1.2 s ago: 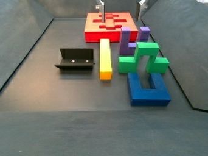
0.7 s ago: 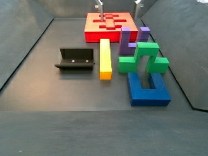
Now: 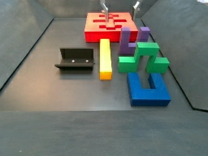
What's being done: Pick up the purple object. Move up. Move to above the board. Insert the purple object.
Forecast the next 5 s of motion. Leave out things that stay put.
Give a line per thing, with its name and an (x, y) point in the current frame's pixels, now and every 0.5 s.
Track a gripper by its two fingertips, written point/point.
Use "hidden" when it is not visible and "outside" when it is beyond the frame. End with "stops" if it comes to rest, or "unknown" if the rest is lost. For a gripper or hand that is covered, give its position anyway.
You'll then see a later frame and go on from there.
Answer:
purple U-shaped block: (134, 41) (134, 41) (134, 41) (134, 41) (135, 40) (135, 40) (136, 40) (138, 34) (141, 20) (147, 1) hidden
gripper: (107, 21)/(131, 20) (109, 28)/(131, 27) (114, 31)/(136, 30) (115, 36)/(136, 34) (121, 36)/(130, 35) (120, 35)/(129, 35) (120, 35)/(130, 35) (121, 33)/(131, 32) (125, 6)/(137, 5) outside outside

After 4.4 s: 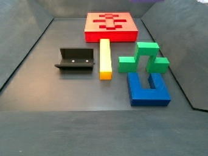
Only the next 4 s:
purple U-shaped block: (147, 1) hidden hidden hidden hidden (108, 5) (108, 7) (109, 7) (109, 8)
gripper: outside outside outside outside outside outside outside outside (99, 0)/(106, 0)

